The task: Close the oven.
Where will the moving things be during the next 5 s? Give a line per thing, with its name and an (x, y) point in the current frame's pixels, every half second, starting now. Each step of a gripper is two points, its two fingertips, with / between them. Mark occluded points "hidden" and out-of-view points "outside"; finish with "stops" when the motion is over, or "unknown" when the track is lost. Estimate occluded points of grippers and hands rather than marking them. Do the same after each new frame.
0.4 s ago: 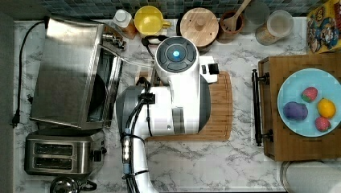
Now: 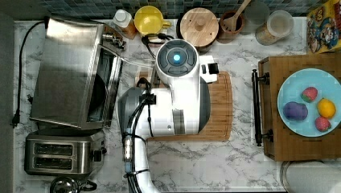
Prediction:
gripper: (184, 85)/(180, 82) (171, 91)/(167, 89) (170, 97)/(166, 95) (163, 99)/(160, 98) (165, 98)/(161, 97) (163, 102)/(160, 101) (162, 104)/(159, 104) (158, 104)/(155, 103) (157, 103)/(154, 102) (156, 102)/(153, 101) (151, 101)/(148, 100)

